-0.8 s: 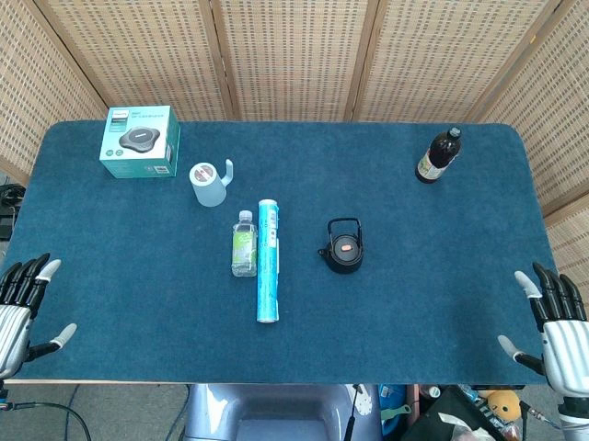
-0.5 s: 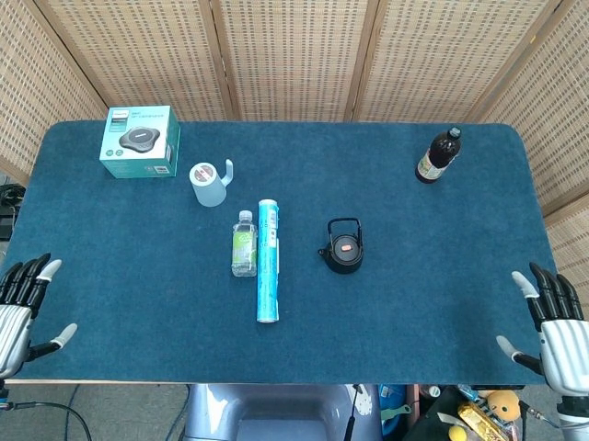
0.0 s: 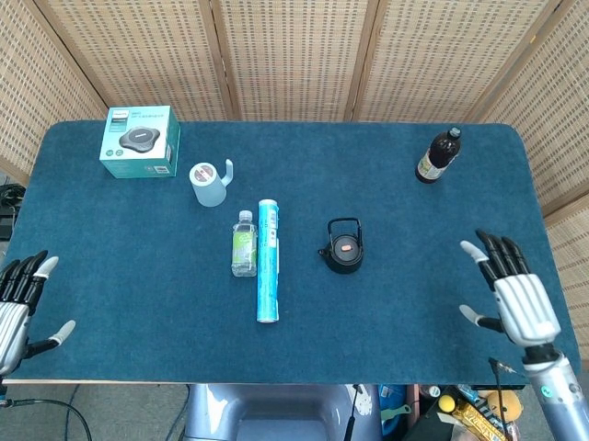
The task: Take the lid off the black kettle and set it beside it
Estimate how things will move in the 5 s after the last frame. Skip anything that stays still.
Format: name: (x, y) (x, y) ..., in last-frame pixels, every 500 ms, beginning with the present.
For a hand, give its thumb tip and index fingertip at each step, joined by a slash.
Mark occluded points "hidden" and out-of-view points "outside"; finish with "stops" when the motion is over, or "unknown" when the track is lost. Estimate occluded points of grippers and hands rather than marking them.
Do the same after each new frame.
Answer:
black kettle lid: (346, 248) (346, 248) (346, 248) (346, 248) (346, 248) (346, 248) (346, 246) (364, 244) (391, 250) (392, 261) (391, 264)
left robot hand: (74, 322)/(57, 257) (70, 313)/(52, 249) (70, 311)/(53, 247) (67, 311)/(48, 246) (66, 311)/(47, 245) (66, 311)/(46, 245) (66, 311)/(46, 246) stops
right robot hand: (461, 307)/(462, 243) (387, 250)/(381, 231) (350, 249)/(346, 234) (344, 248)/(341, 239) (343, 250)/(341, 240) (345, 251)/(343, 244) (346, 249)/(344, 241) (364, 246)/(362, 239) (392, 252)/(389, 245) (398, 266)/(392, 240) (426, 295)/(419, 239)

